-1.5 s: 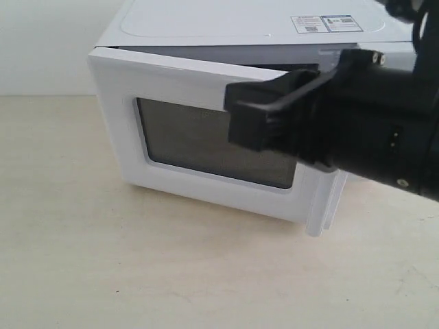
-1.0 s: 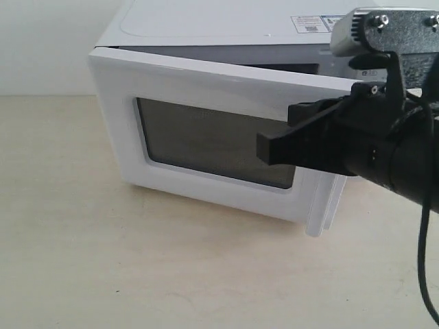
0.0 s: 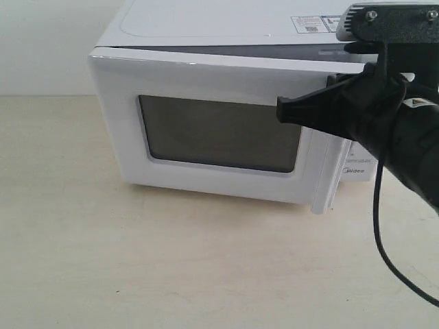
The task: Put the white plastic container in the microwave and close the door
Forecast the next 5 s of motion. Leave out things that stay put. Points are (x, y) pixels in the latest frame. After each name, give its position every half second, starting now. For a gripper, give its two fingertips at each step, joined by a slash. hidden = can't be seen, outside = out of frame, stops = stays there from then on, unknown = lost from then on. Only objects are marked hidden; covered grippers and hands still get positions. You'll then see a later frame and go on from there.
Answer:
white microwave door: (224, 127) (225, 122) (225, 117) stops
robot's right gripper: (333, 83)/(333, 83) (311, 67)/(311, 67) (311, 56)/(311, 56) (306, 43)/(306, 43) (334, 65)/(334, 65) (344, 63)/(344, 63) (387, 39)/(387, 39) outside outside outside outside

